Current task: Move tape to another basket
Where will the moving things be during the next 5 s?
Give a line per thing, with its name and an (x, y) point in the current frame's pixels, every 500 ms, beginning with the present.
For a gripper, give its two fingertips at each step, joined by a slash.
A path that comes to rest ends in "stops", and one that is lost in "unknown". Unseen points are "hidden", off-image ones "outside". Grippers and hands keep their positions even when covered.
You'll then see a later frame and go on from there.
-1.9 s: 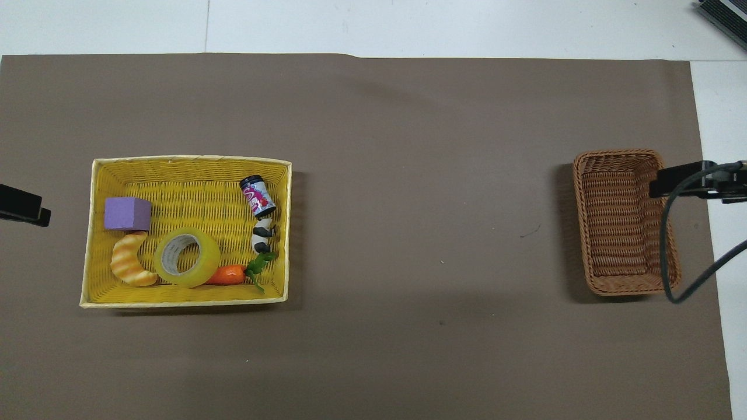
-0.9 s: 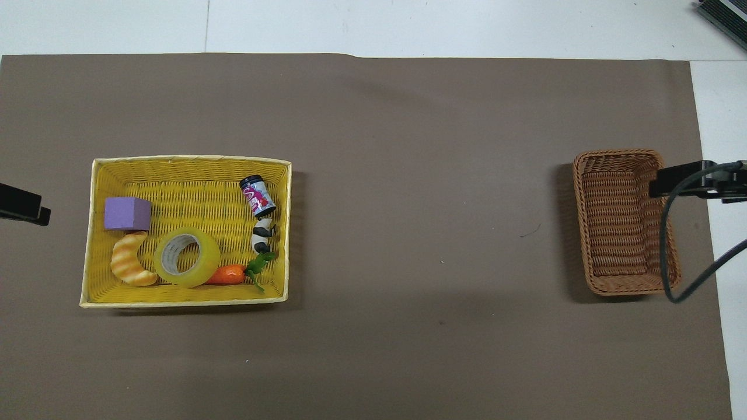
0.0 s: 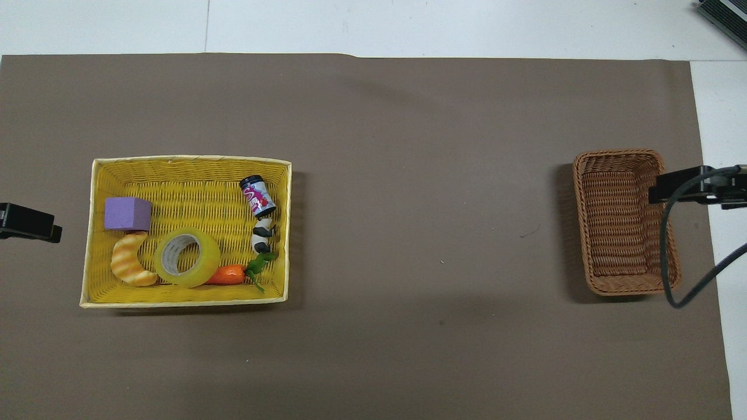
yellow tape roll: (188, 257) (188, 257) (188, 257) (188, 257) (188, 257) (184, 250) (158, 217) (200, 209) (298, 221) (377, 223) (408, 215)
robot's left gripper: (51, 234)/outside (86, 228)/(27, 230) (108, 233)/(58, 240) (153, 240)/(110, 246) (180, 254)/(152, 256) (169, 251)/(159, 251) (137, 220)/(126, 221) (181, 210)/(170, 212) (281, 230)/(270, 234) (356, 231)/(345, 235) (388, 222)/(378, 227)
robot's right gripper: (723, 201)/(655, 196) (726, 201)/(658, 195) (725, 201)/(657, 195) (725, 201)/(657, 195) (725, 201)/(657, 195) (725, 201)/(657, 195) (703, 201)/(637, 196) (594, 190)/(538, 188) (486, 198)/(437, 189) (436, 210)/(396, 190) (432, 216)/(392, 198)

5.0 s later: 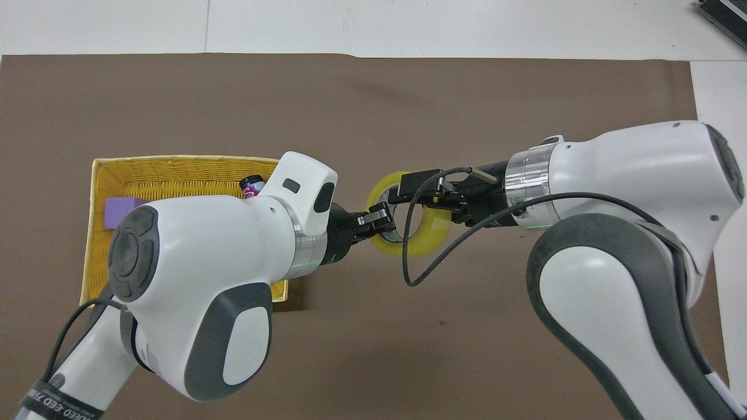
yellow tape roll: (410, 215) (422, 212) (460, 198) (550, 201) (625, 222) (634, 232) hidden hidden (620, 234) stops
robot's left gripper: (389, 221)/(378, 226) (400, 218)/(389, 223) (401, 192)/(358, 218) (326, 179)/(284, 207) (218, 180)/(169, 197) (113, 198)/(55, 202) (82, 202)/(17, 203) (78, 195)/(12, 196) (76, 192)/(10, 193) (66, 192)/outside (66, 192)/outside
robot's right gripper: (432, 216)/(393, 198) (426, 208)/(409, 200) (443, 193)/(443, 193) (525, 195)/(525, 195) (608, 227)/(608, 227) (626, 237)/(626, 237) (622, 236)/(622, 236) (631, 235)/(622, 237) (635, 229)/(592, 235) (646, 205)/(595, 207) (617, 211)/(562, 203)

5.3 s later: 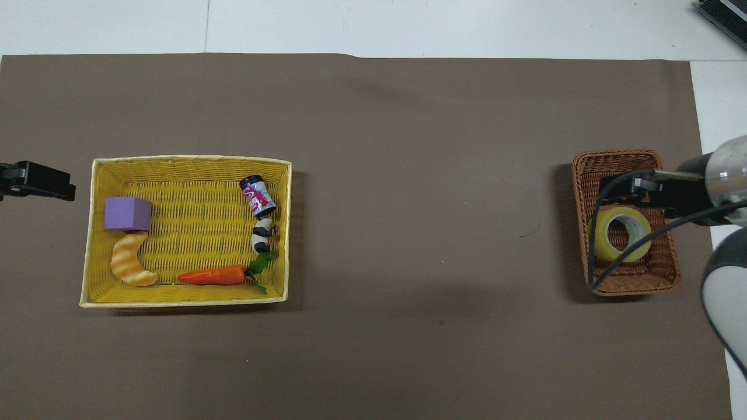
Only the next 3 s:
robot's left gripper: (66, 192)/outside (65, 191)/outside (52, 199)/outside stops
robot's right gripper: (664, 211)/(602, 199) (737, 217)/(666, 202) (734, 217)/(664, 204) (745, 226)/(674, 217) (741, 224)/(670, 219) stops

